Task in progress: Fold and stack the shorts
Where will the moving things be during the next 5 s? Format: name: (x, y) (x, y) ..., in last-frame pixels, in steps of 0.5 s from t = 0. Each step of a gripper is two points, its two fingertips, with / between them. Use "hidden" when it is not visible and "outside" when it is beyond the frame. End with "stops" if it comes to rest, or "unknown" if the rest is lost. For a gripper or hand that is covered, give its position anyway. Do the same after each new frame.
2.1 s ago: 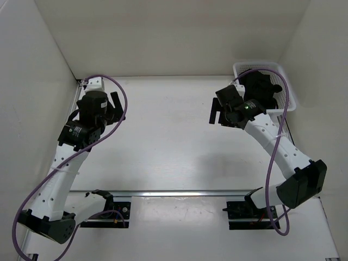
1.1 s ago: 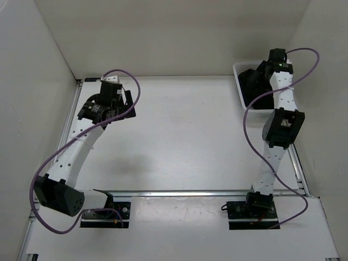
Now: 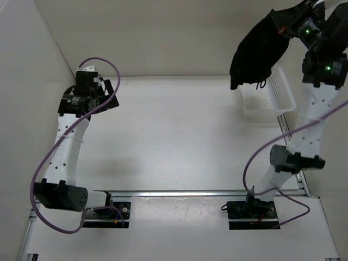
black drawstring shorts: (259, 50) (197, 122) (176, 162) (176, 162) (180, 158) (186, 147) (188, 145) (192, 143) (202, 146) stops
robot's left gripper: (95, 109)/(114, 103) (93, 112)/(111, 103) (125, 140)/(141, 133) (158, 161)/(158, 161) (156, 126)/(156, 126) (150, 137)/(152, 137) (149, 157)/(165, 153) (149, 149)/(163, 145) (174, 153)/(178, 152) (182, 161)/(195, 161) (193, 155)/(193, 155)
robot's right gripper: (271, 13)/(271, 13) (174, 126)/(187, 122) (179, 156)/(194, 155) (182, 173)/(182, 173) (185, 130)/(185, 130) (210, 132)/(225, 135) (178, 160)/(187, 160) (210, 124)/(210, 124) (231, 138)/(241, 142) (230, 152)/(240, 163) (231, 158)/(231, 158)

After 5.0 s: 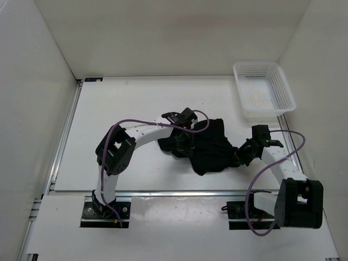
black drawstring shorts: (202, 146) (199, 140) (200, 139) (189, 114) (180, 100) (188, 134) (188, 134) (186, 128) (179, 123) (171, 133) (164, 142)
robot's left gripper: (193, 157)/(193, 157) (188, 152)/(193, 152) (196, 158)/(198, 158) (175, 108)/(175, 108) (148, 109)/(158, 109) (147, 146)/(147, 146) (169, 162)/(176, 162) (178, 158)/(178, 158) (144, 85)/(144, 85) (120, 131)/(132, 125) (128, 154)/(129, 153)
robot's right gripper: (230, 159)/(231, 160) (232, 144)/(232, 144) (234, 144)/(234, 144) (216, 106)/(216, 106) (220, 102)/(220, 102) (230, 149)/(241, 157) (235, 156)/(245, 167) (235, 161)/(235, 161) (227, 82)/(227, 82) (215, 123)/(222, 127) (218, 148)/(228, 155)

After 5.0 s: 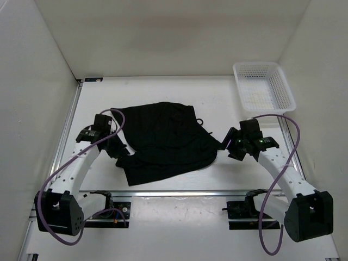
black drawstring shorts: (164, 142) (164, 142) (164, 141) (164, 134) (161, 105) (172, 120) (178, 130) (178, 130) (179, 131) (179, 134) (178, 136)
robot's left gripper: (128, 154)/(129, 153) (131, 174)/(135, 170) (135, 172)/(135, 172) (133, 155)/(133, 155) (111, 85)/(111, 85) (123, 143)/(124, 142) (124, 148)/(128, 145) (137, 149)/(143, 147) (139, 141)/(139, 141) (135, 161)/(135, 161) (136, 161)/(136, 161)
robot's right gripper: (218, 148)/(228, 155) (213, 152)/(224, 160) (210, 150)/(219, 159) (209, 144)/(209, 144) (213, 80)/(213, 80) (219, 149)/(219, 149) (219, 149)/(219, 149) (220, 148)/(220, 148) (221, 149)/(221, 149) (218, 162)/(228, 168) (215, 160)/(224, 167)

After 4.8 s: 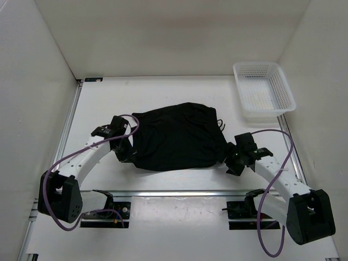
black drawstring shorts: (178, 138) (176, 132) (174, 109) (187, 140) (175, 137) (170, 140) (170, 140) (170, 140) (170, 138) (171, 134) (170, 134)
robot's left gripper: (135, 161)/(135, 161) (134, 157)/(134, 157) (107, 91)/(107, 91) (77, 105)/(77, 105) (107, 83)/(107, 83) (117, 102)/(129, 96) (112, 119)/(125, 112) (123, 139)/(134, 132) (126, 124)/(136, 119) (115, 129)/(126, 123) (137, 166)/(151, 162)
robot's right gripper: (216, 163)/(226, 171) (218, 147)/(218, 147) (233, 96)/(233, 96) (263, 107)/(263, 107) (228, 98)/(228, 98) (203, 93)/(218, 98) (212, 119)/(224, 123) (215, 137)/(226, 142) (217, 136)/(217, 136) (216, 132)/(218, 134) (216, 139)/(220, 142)

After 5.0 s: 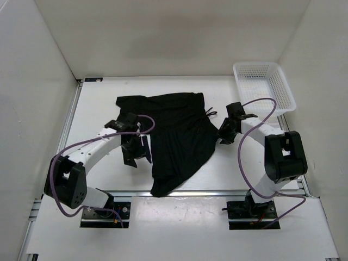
black drawstring shorts: (170, 134) (170, 134) (168, 131) (167, 131) (167, 131) (164, 129) (160, 126) (160, 122) (162, 120) stops
robot's left gripper: (137, 166)/(151, 162) (156, 177)/(156, 176) (142, 162)/(142, 162) (134, 163)/(143, 159) (135, 167)/(138, 165) (132, 155)/(132, 155) (122, 144)/(122, 144) (122, 132)/(122, 132) (121, 120)/(124, 118) (121, 119)/(122, 118) (120, 131)/(125, 129)
robot's right gripper: (216, 139)/(220, 142) (216, 141)/(216, 141) (216, 141)/(216, 141) (216, 142)/(216, 142) (215, 142)/(215, 142) (211, 144)/(211, 145) (200, 135)/(212, 143) (196, 140)/(196, 140) (209, 143)/(209, 143) (209, 140)/(209, 140) (209, 140)/(209, 140)

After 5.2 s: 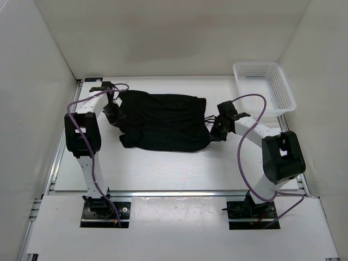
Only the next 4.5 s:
black drawstring shorts: (164, 121) (163, 120) (164, 120) (164, 119) (165, 119) (166, 131) (168, 140) stops
robot's left gripper: (123, 128)/(123, 128) (109, 97)/(111, 96) (108, 127)/(112, 124) (124, 136)/(128, 133) (123, 132)/(123, 132) (117, 159)/(117, 159) (115, 164)/(120, 160) (116, 123)/(125, 118) (126, 125)/(133, 122) (125, 132)/(125, 132)
robot's right gripper: (209, 140)/(209, 140) (209, 139)/(209, 139) (210, 140)/(210, 140) (210, 140)/(210, 140) (210, 140)/(210, 140) (213, 146)/(213, 146) (221, 160)/(221, 160) stops

